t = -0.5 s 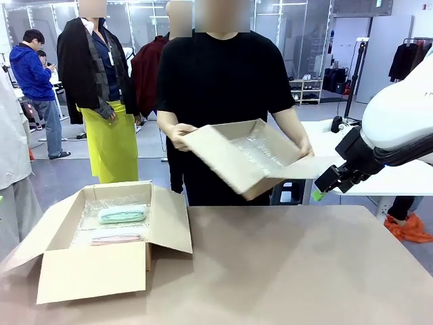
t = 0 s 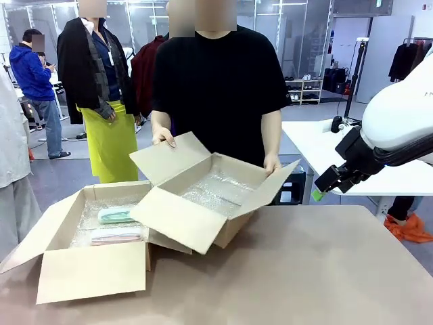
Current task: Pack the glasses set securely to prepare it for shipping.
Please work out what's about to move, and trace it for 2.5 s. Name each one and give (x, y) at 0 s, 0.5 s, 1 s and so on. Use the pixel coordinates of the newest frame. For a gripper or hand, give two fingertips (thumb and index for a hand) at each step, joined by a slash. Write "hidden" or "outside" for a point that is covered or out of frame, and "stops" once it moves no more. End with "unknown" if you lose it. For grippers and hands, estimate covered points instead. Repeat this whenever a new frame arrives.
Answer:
empty cardboard box lined with bubble wrap: (214, 194) (222, 214) (226, 227) (223, 233) stops
hand on the left: (175, 146)/(160, 145) (180, 161)/(168, 163) (176, 172)/(163, 174) (164, 173)/(146, 181) (183, 161)/(176, 165) (252, 148)/(258, 149)
hand on the right: (267, 175)/(275, 177) (255, 185)/(264, 185) (252, 189)/(262, 188) (267, 188)/(276, 194) (277, 184)/(283, 191) (273, 179)/(279, 186)
robot's left gripper: outside outside outside (13, 143)/(14, 138) (63, 168)/(66, 145) (71, 179)/(75, 155)

